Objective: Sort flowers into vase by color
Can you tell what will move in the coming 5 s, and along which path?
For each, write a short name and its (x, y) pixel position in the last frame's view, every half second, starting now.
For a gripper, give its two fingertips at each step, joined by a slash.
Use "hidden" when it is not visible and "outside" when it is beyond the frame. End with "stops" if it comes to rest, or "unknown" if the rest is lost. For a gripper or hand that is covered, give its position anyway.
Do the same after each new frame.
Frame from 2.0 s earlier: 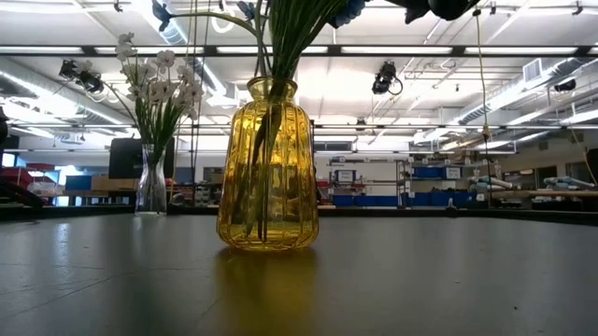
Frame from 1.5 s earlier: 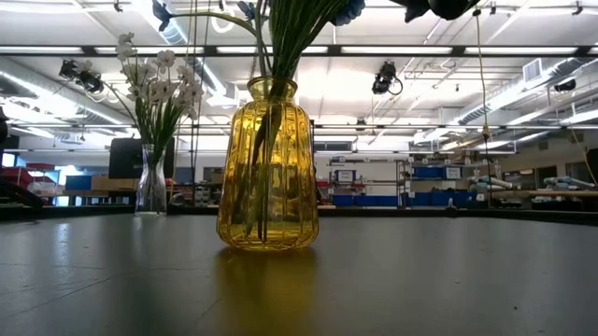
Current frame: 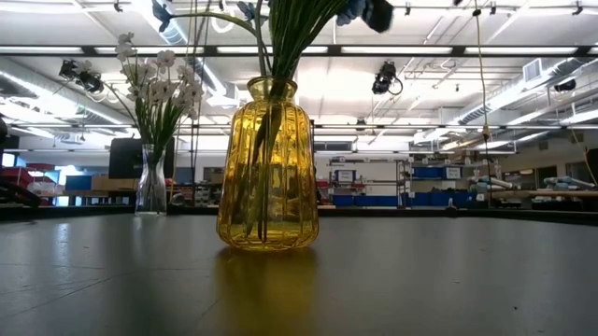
yellow tulip with green stem: (200, 19) (184, 24) (191, 35) (183, 34) (157, 30) (140, 30) (135, 34) (138, 38) (140, 43) (144, 49) (151, 62)
robot's left gripper: outside outside (199, 26)/(199, 26) (197, 8)/(197, 8) outside outside outside (147, 17)/(147, 17) (129, 7)/(129, 7) (150, 17)/(150, 17) (165, 46)/(165, 46)
robot's right gripper: outside outside/(379, 4) (410, 7)/(410, 16) outside stops

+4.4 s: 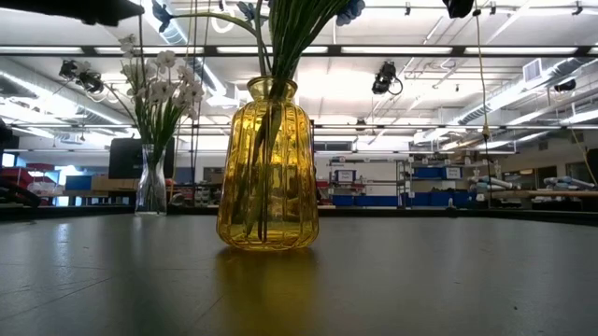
yellow tulip with green stem: (142, 47) (150, 59) (157, 72) (163, 80) (165, 82) (158, 113) (161, 121) stops
robot's left gripper: (144, 9)/(144, 9) (162, 39)/(162, 39) (163, 64)/(163, 64) (164, 77)/(164, 77) (157, 84)/(169, 82) (147, 86)/(165, 78) (159, 70)/(171, 64) (138, 62)/(146, 51) (162, 47)/(168, 34) (123, 37)/(127, 19) (110, 70)/(120, 53)

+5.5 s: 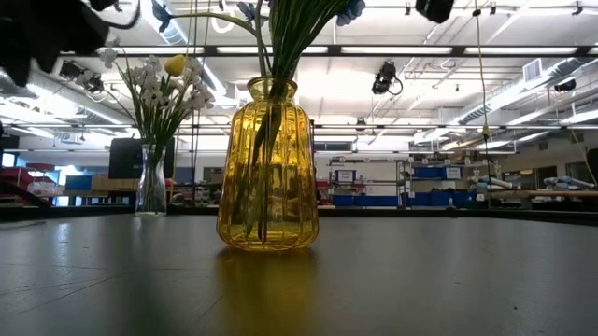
yellow tulip with green stem: hidden hidden hidden hidden hidden hidden (11, 93) hidden hidden hidden (241, 7)
robot's left gripper: (29, 84)/(54, 72) outside outside outside outside outside outside outside outside outside outside

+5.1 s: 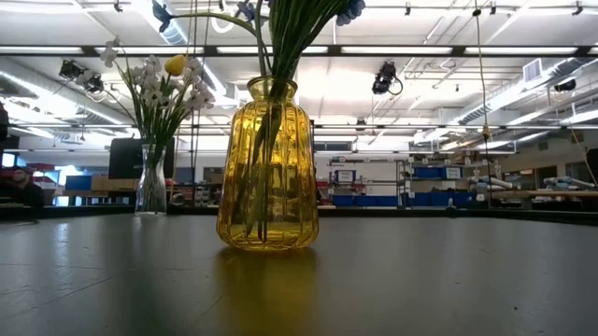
yellow tulip with green stem: (241, 7) hidden hidden hidden hidden hidden hidden (222, 7) (214, 9) (209, 10) (202, 11)

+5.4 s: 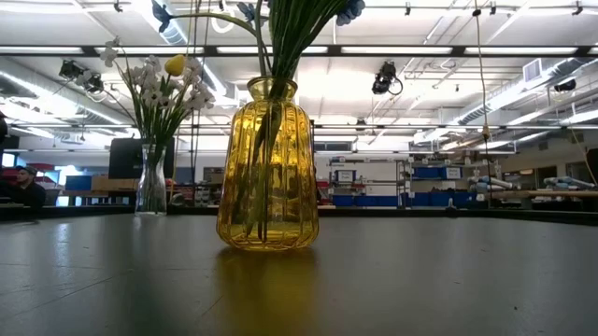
yellow tulip with green stem: (197, 12) (160, 15) (147, 26) (134, 37) (131, 49) (135, 59) (140, 65) (145, 72) (140, 71) stops
robot's left gripper: outside outside outside (147, 20)/(147, 20) (136, 40)/(137, 40) (137, 44)/(137, 44) (148, 57)/(148, 57) (151, 70)/(157, 68) (141, 68)/(157, 64) (144, 69)/(154, 67) (151, 59)/(152, 59)

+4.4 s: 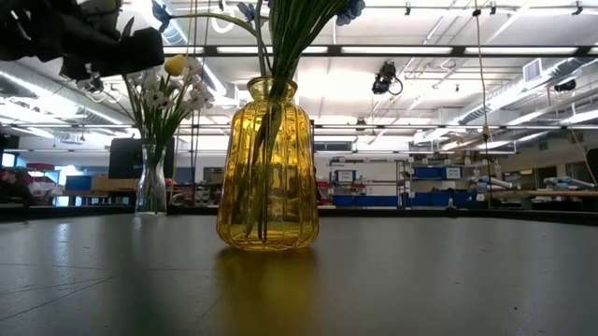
yellow tulip with green stem: (137, 71) (138, 71) (139, 71) (142, 82) (147, 100) (151, 118) stops
robot's left gripper: (141, 67)/(153, 65) (150, 60)/(151, 60) (154, 67)/(155, 67) (158, 67)/(159, 67) (162, 82)/(168, 82) (148, 79)/(170, 76) (151, 41)/(171, 33) outside outside outside outside

